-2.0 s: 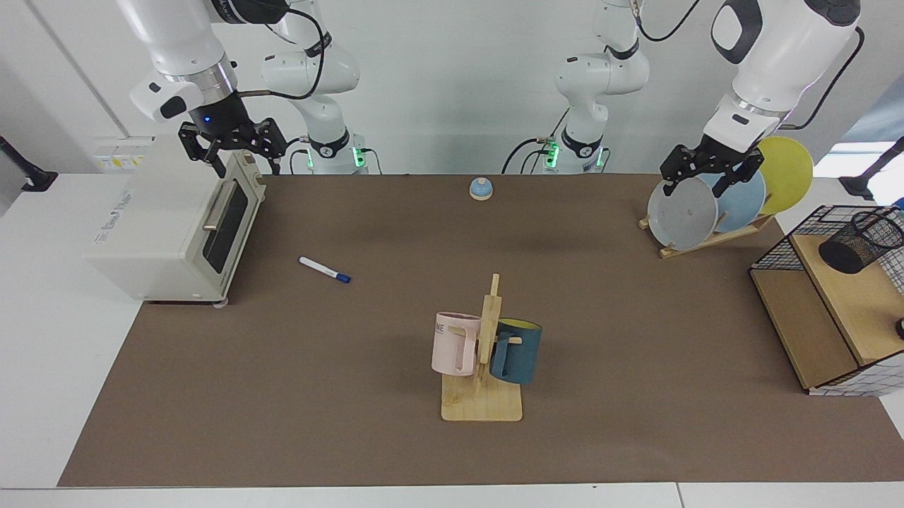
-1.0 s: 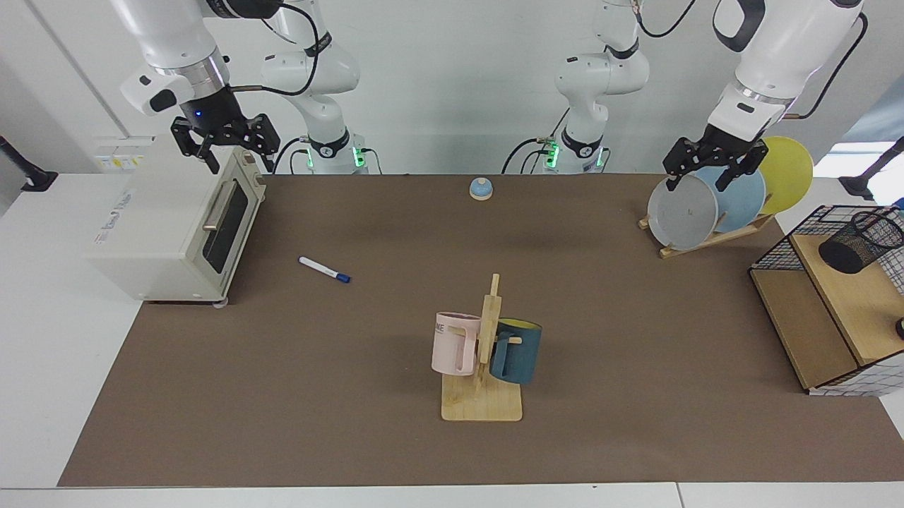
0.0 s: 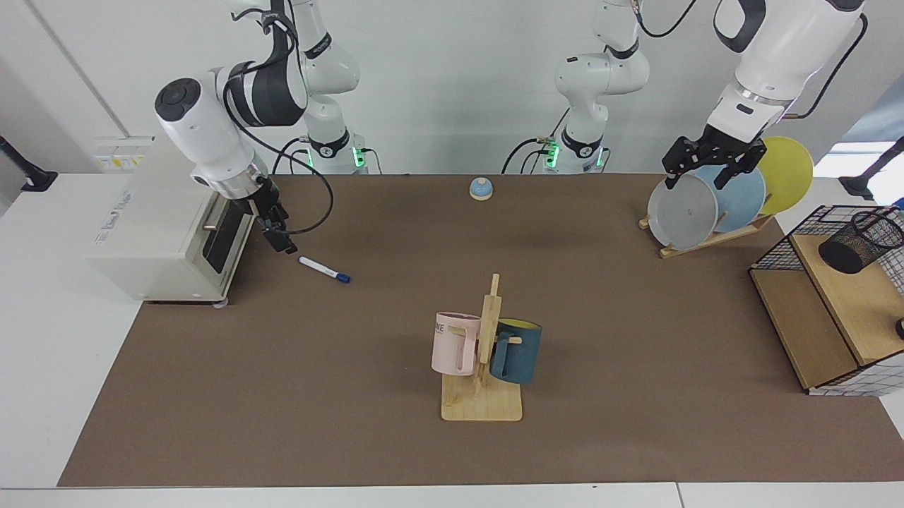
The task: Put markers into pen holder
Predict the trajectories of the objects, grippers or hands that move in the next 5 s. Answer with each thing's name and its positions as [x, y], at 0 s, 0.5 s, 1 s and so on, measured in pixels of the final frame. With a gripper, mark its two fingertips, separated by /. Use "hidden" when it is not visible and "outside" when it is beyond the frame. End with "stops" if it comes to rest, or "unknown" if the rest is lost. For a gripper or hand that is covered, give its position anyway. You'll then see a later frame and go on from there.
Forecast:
white marker with blue cap: [325, 270] [325, 270] [325, 270] [325, 270] [325, 270] [331, 261] [367, 243] [424, 219] [479, 194] [498, 184] [499, 182]
robot's left gripper: [670, 187]/[716, 187] [670, 187]/[716, 187] [663, 179]/[708, 179] [650, 174]/[696, 175] [615, 163]/[661, 169] [601, 161]/[647, 168] [595, 162]/[640, 170] [538, 169]/[574, 193] [502, 167]/[523, 196] [506, 173]/[514, 198] [510, 186]/[511, 191]
robot's right gripper: [286, 220]/[294, 251] [302, 234]/[298, 267] [313, 246]/[306, 278] [316, 251]/[311, 283] [316, 262]/[315, 275] [319, 262]/[320, 267] [354, 248]/[354, 254] [395, 229]/[396, 235] [476, 196]/[477, 202] [484, 188]/[486, 194] [485, 186]/[487, 192]

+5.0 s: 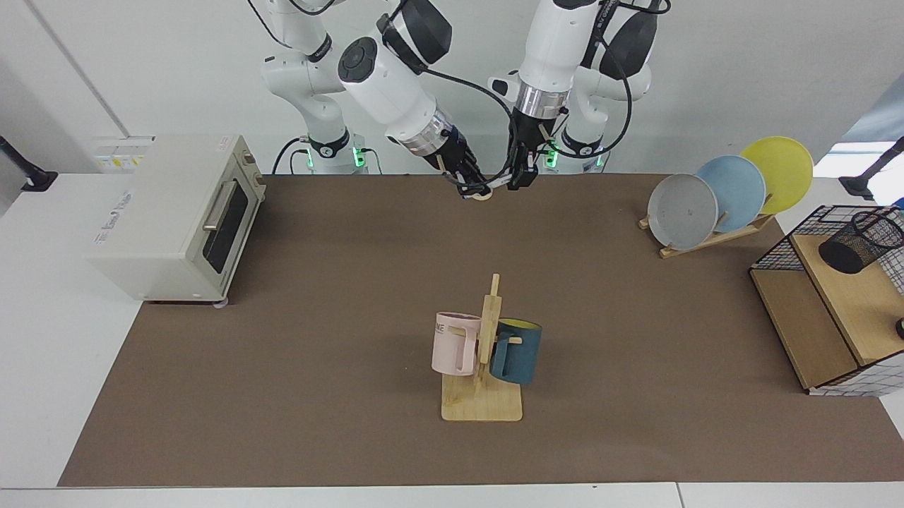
white marker with blue cap: [499, 182] [513, 189] [617, 209] [736, 213] [849, 217] [898, 215] [903, 227] [886, 207] [855, 226] [856, 245] [857, 247]
robot's left gripper: [510, 186]/[511, 191] [527, 188]/[529, 194] [632, 203]/[636, 208] [761, 202]/[766, 208] [877, 205]/[883, 211] outside outside outside [892, 170]/outside [802, 184]/[852, 208] [691, 213]/[736, 229]
robot's right gripper: [485, 186]/[486, 192] [442, 177]/[449, 206] [335, 193]/[353, 220] [270, 210]/[312, 217] [252, 215]/[301, 213] [266, 212]/[315, 207] [236, 209]/[286, 206] stops

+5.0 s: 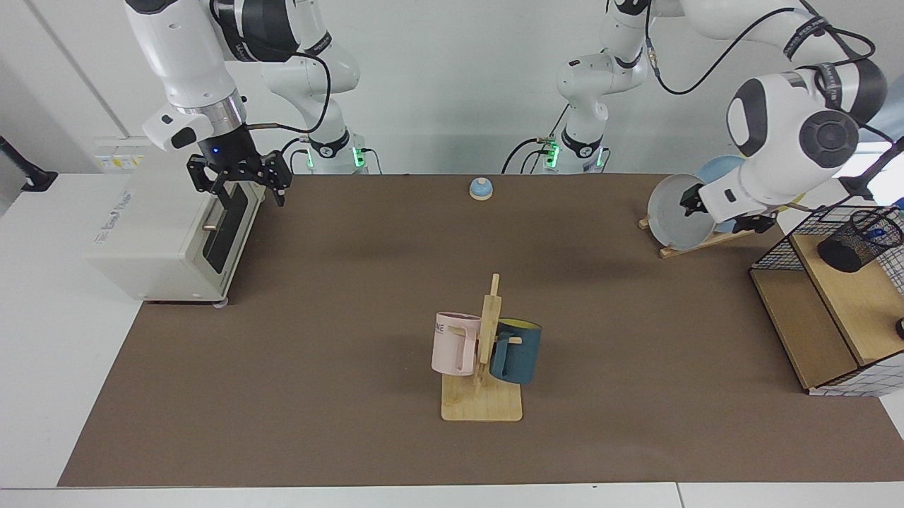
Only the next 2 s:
robot's left gripper: [687, 215]/[732, 230] [634, 229]/[679, 235] [654, 216]/[702, 223] [661, 184]/[708, 186] [653, 180]/[698, 180]

